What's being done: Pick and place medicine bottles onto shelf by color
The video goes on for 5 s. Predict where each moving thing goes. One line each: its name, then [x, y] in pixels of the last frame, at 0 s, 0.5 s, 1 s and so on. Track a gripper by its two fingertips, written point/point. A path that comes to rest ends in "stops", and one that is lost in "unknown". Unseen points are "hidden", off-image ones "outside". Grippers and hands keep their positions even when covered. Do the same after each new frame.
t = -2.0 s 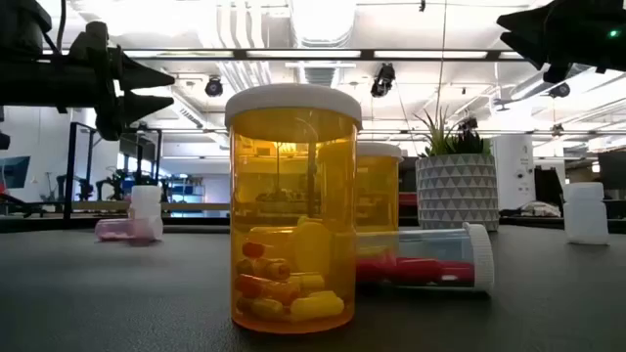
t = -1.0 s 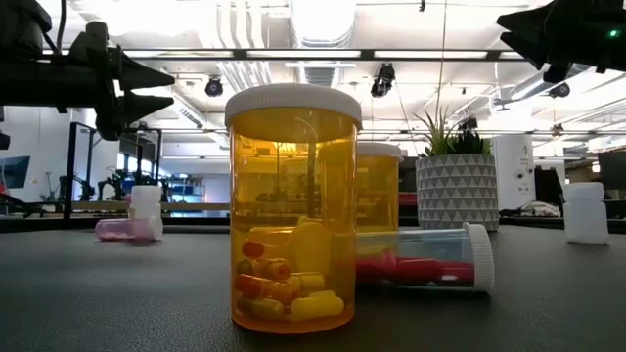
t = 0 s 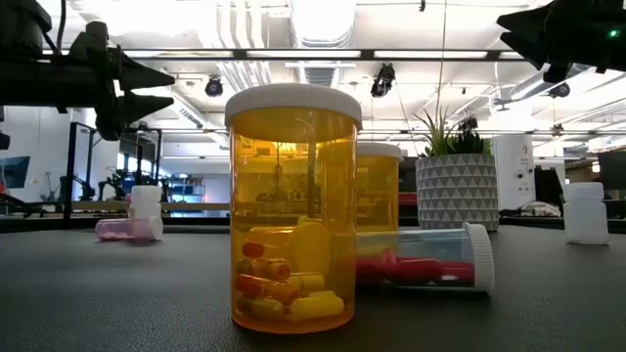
left gripper: [174, 101]/[176, 80] [174, 101]/[176, 80] [174, 101]/[176, 80] [174, 101]/[176, 80] [174, 101]/[176, 80] [174, 97]/[175, 77] [173, 91]/[174, 71] [170, 75]/[171, 57] [188, 70]/[193, 54] [204, 103]/[217, 93] [190, 131]/[211, 125]

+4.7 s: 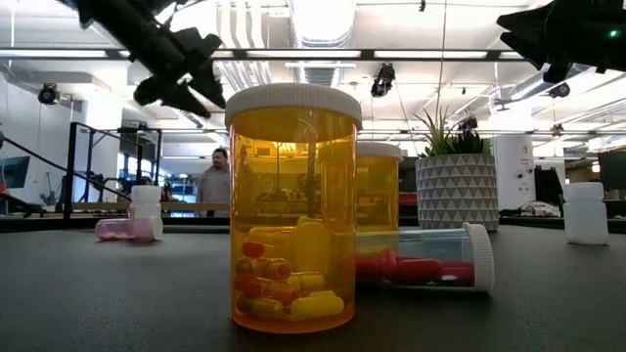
white medicine bottle: [145, 211] [145, 211] [145, 211] [145, 211] [145, 211] [145, 211] [145, 211] [145, 211] [148, 211] [164, 201] [178, 184]
left gripper: [210, 116]/[227, 109] [176, 141]/[200, 136] [144, 155]/[175, 153] [126, 159]/[164, 159] [126, 172]/[167, 171] [125, 182]/[167, 184] [125, 191]/[166, 196] [123, 197]/[165, 202] [132, 200]/[165, 202] [150, 191]/[181, 191] [165, 173]/[193, 175]

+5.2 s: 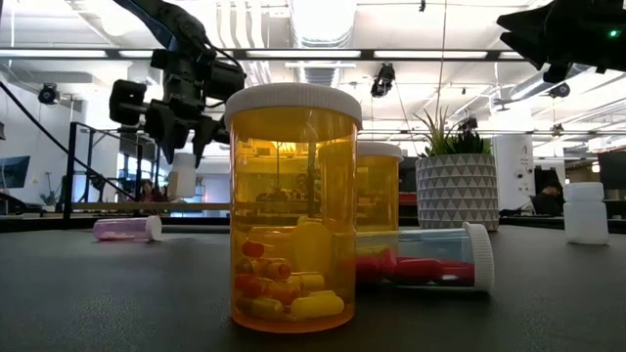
white medicine bottle: [182, 176] [176, 175] [163, 180] [176, 183] [167, 188] [168, 188] [179, 183] [189, 183] stops
left gripper: [170, 165]/[197, 168] [165, 165]/[188, 167] [154, 171]/[173, 173] [169, 175]/[186, 175] [160, 180]/[178, 180] [163, 181]/[181, 179] [175, 177]/[192, 175] [184, 176]/[200, 175] [183, 178]/[199, 177] stops

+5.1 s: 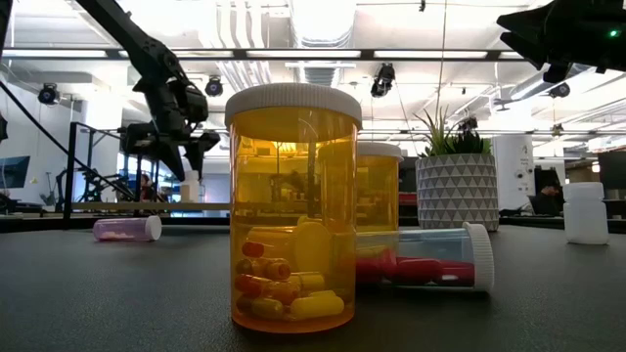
white medicine bottle: [190, 187] [190, 188] [190, 188] [190, 188] [190, 188] [190, 188] [190, 188] [186, 187] [176, 188] [170, 188] [167, 188]
left gripper: [183, 182]/[201, 180] [180, 181]/[205, 177] [178, 179]/[207, 176] [177, 177]/[208, 175] [176, 177]/[207, 176] [177, 180]/[204, 181] [178, 183]/[202, 186] [178, 182]/[197, 186] [169, 182]/[187, 186] [162, 182]/[180, 187] [159, 182]/[178, 187]

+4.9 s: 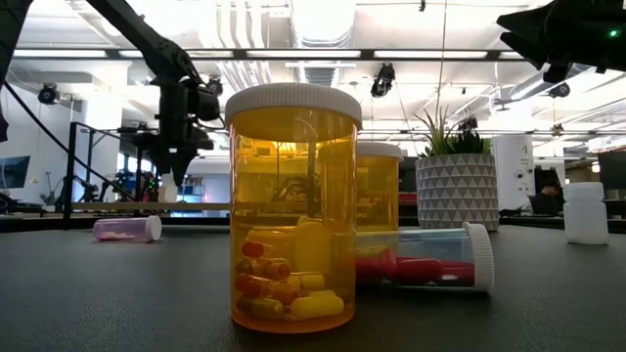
left gripper: [159, 182]/[178, 187] [158, 182]/[177, 187] [158, 179]/[185, 183] [159, 157]/[191, 156] [160, 134]/[197, 129] [150, 117]/[194, 109] [96, 122]/[152, 117] [43, 127]/[111, 124] [0, 131]/[77, 130] outside outside

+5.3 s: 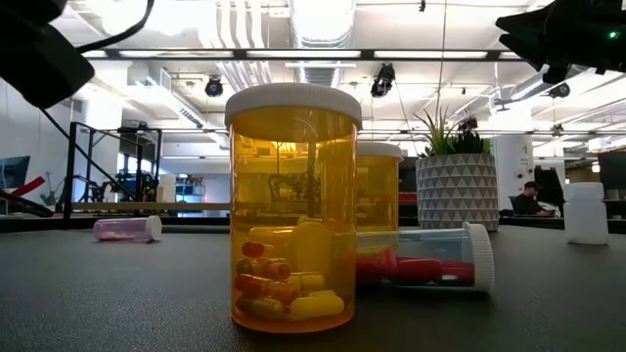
amber pill bottle with white cap: hidden hidden hidden hidden hidden [68, 163] [167, 173] [195, 164] [193, 179] [199, 184] [199, 186]
left gripper: outside outside outside outside outside [55, 155]/[95, 150] [149, 162]/[190, 162] [180, 160]/[213, 156] [180, 175]/[208, 173] [189, 180]/[214, 179] [188, 182]/[212, 181]

